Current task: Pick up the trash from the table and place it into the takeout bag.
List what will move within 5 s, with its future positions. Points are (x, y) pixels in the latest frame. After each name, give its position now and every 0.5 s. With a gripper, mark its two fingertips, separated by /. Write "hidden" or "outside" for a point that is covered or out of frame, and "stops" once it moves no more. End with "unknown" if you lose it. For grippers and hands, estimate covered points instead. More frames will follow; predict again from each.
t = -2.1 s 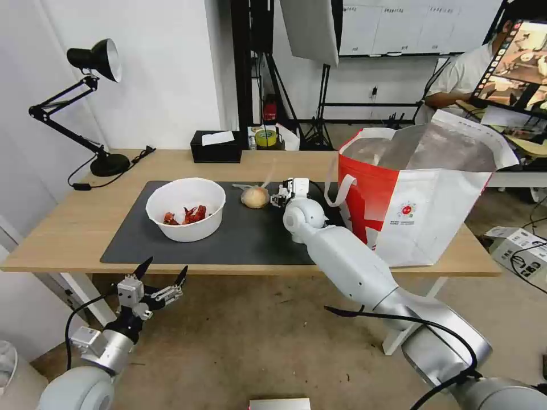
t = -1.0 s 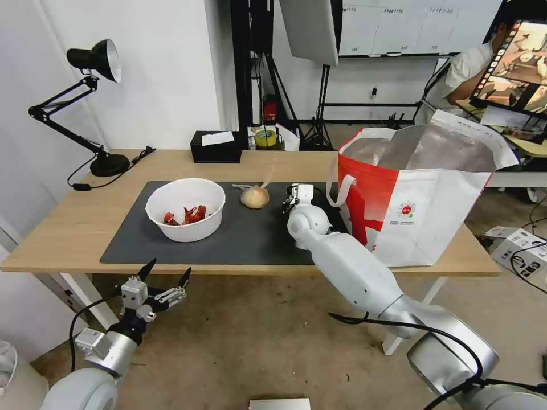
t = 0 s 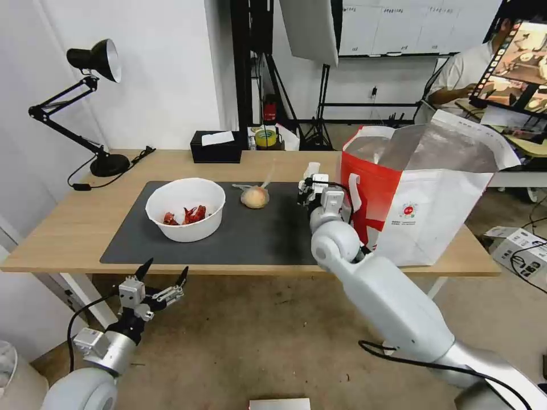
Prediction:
crumpled white tissue: (311, 174) (305, 173) (320, 153) (335, 134) (363, 120) (387, 113) (398, 113) (410, 113) hidden hidden hidden
robot's right gripper: (306, 181)/(306, 181) (301, 181)/(301, 181) (295, 166)/(295, 166) (324, 147)/(324, 147) (350, 125)/(350, 125) (385, 123)/(385, 123) (401, 124)/(400, 124) (410, 126)/(393, 123) (423, 130)/(382, 122) (429, 125)/(382, 117) (385, 121)/(342, 119)

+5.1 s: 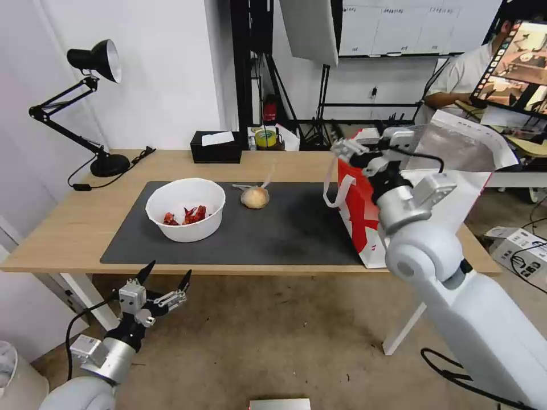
robot's left gripper: (153, 263)/(191, 272) (152, 263)/(190, 271) (153, 264)/(191, 273) (153, 266)/(190, 274) (154, 271)/(192, 280) (154, 274)/(191, 282) (153, 273)/(191, 282) (150, 274)/(188, 282) (144, 275)/(182, 283) stops
robot's right gripper: (374, 123)/(331, 123) (339, 166)/(300, 176) (348, 224)/(310, 236) (357, 265)/(320, 275) (353, 277)/(316, 288) (350, 276)/(314, 287) (343, 262)/(306, 274) (320, 221)/(284, 234) (296, 186)/(262, 194) (284, 173)/(252, 177) (270, 178)/(242, 184)

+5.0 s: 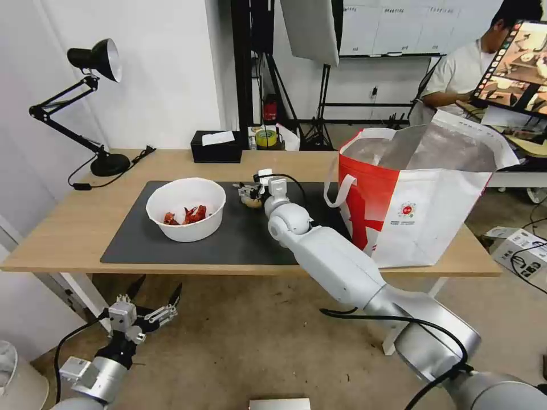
small clear plastic bag with round tan food: (255, 196) (255, 196) (254, 196) (254, 194) (259, 189) (270, 177) (304, 150) (379, 112) (419, 105) (418, 111) hidden
robot's right gripper: (270, 178)/(242, 184) (269, 188)/(242, 196) (267, 193)/(240, 201) (266, 194)/(243, 202) (262, 197)/(254, 200) (273, 180)/(271, 181) (299, 164)/(297, 165) (384, 106)/(381, 107) (422, 113)/(418, 113) (425, 119)/(400, 118) (434, 124)/(385, 122)

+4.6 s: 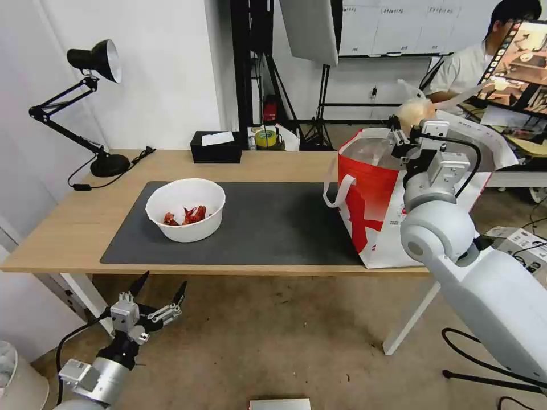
robot's left gripper: (147, 274)/(186, 283) (147, 274)/(186, 284) (147, 273)/(186, 282) (147, 271)/(186, 281) (148, 272)/(187, 281) (151, 274)/(190, 283) (154, 275)/(193, 284) (155, 274)/(193, 283) (146, 223)/(185, 234) (133, 189)/(173, 197) (130, 199)/(166, 195)
robot's right gripper: (427, 120)/(397, 119) (433, 125)/(384, 123) (428, 125)/(379, 124) (380, 143)/(336, 149) (347, 198)/(308, 209) (354, 242)/(316, 252) (364, 275)/(323, 280) (367, 281)/(326, 285) stops

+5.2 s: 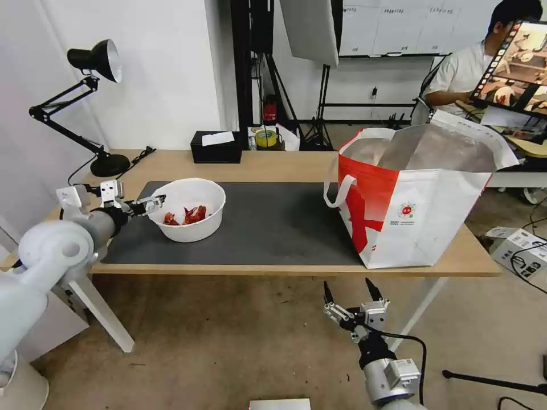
white plastic bowl with crayfish shells: (186, 209) (186, 209) (186, 209) (186, 209) (189, 211) (195, 209) (213, 190) (243, 160) (282, 133) (342, 116) (385, 115)
robot's left gripper: (132, 202)/(165, 195) (135, 207)/(167, 200) (133, 214)/(166, 205) (142, 216)/(167, 209) (157, 216)/(163, 214) (163, 210)/(163, 210) (182, 180)/(182, 180) (209, 159)/(210, 159) (244, 113)/(244, 113) (306, 104)/(306, 104) (342, 111)/(343, 111)

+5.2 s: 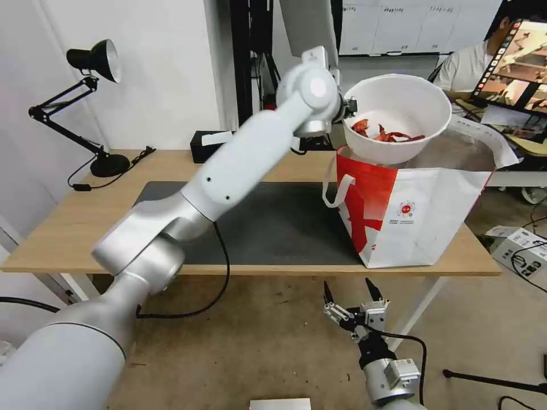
white plastic bowl with crayfish shells: (397, 119) (395, 128) (411, 138) (378, 179) (380, 189) stops
robot's left gripper: (348, 115)/(348, 115) (350, 118)/(350, 118) (368, 121)/(369, 121) (359, 138)/(373, 140) (339, 133)/(374, 137) (289, 134)/(326, 139) (240, 153)/(272, 166) (194, 182)/(226, 198) (184, 189)/(219, 204) (126, 213)/(168, 220) (99, 255)/(143, 254)

